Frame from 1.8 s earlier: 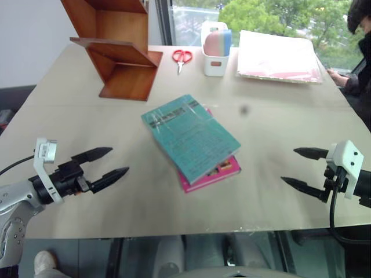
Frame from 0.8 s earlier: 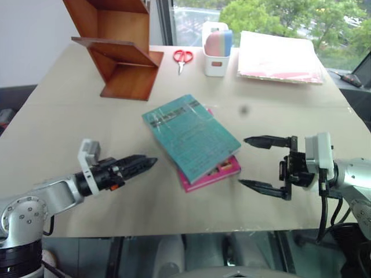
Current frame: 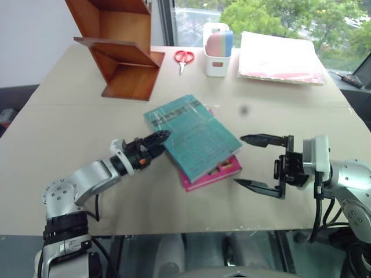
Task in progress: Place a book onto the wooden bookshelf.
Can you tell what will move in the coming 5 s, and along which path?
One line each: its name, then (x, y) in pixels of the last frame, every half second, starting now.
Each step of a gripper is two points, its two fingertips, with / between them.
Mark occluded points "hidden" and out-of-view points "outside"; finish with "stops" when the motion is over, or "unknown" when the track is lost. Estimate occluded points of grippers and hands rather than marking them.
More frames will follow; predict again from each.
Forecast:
teal book: (192, 136) (197, 135) (197, 136) (196, 135) (195, 138) (195, 138) (195, 136) (188, 136) (182, 136) (180, 134) (180, 132)
pink book: (199, 148) (201, 147) (202, 147) (202, 147) (202, 147) (202, 147) (201, 144) (195, 144) (190, 145) (186, 144) (182, 143)
left gripper: (171, 132)/(168, 146) (173, 138)/(172, 145) (173, 141)/(172, 145) (171, 142)/(170, 146) (173, 139)/(168, 151) (179, 138)/(174, 153) (176, 144)/(174, 148) (169, 142)/(167, 149) (163, 140)/(160, 150) (159, 140)/(157, 147) (156, 138)/(154, 145)
right gripper: (240, 138)/(234, 179) (240, 137)/(233, 178) (239, 137)/(233, 178) (237, 137)/(231, 177) (235, 136)/(229, 175) (231, 134)/(225, 174) (232, 131)/(223, 171) (230, 131)/(222, 171) (228, 131)/(221, 172) (226, 133)/(220, 172) (225, 134)/(218, 173)

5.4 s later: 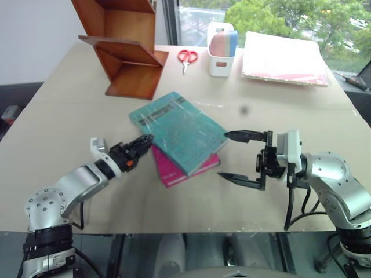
teal book: (179, 130) (175, 132) (165, 135) (163, 137) (161, 137) (159, 138) (154, 78) (164, 49) (166, 31) (147, 25) (127, 34)
left gripper: (154, 136)/(152, 142) (147, 141)/(146, 144) (136, 146)/(135, 149) (138, 148)/(137, 152) (141, 147)/(139, 152) (143, 146)/(141, 152) (142, 96)/(140, 103) (147, 61)/(145, 68) (144, 30)/(142, 39) (128, 17)/(126, 26) (117, 25)/(115, 34)
right gripper: (224, 134)/(217, 173) (224, 134)/(217, 173) (223, 133)/(216, 171) (223, 135)/(216, 174) (224, 137)/(218, 176) (224, 138)/(219, 179) (223, 136)/(218, 176) (224, 130)/(216, 169) (225, 123)/(215, 161) (235, 92)/(218, 127) (249, 47)/(222, 78)

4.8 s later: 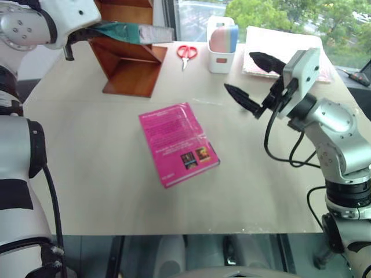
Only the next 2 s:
teal book: (129, 33) (125, 36) (121, 34) (119, 34) (117, 35)
left gripper: (117, 24)/(115, 33) (117, 28)/(115, 36) (104, 17)/(102, 44) (116, 44)/(128, 72) (144, 83)/(168, 105)
right gripper: (249, 54)/(224, 84) (248, 36)/(219, 69) (247, 33)/(218, 66) (250, 63)/(226, 94) (255, 102)/(237, 127)

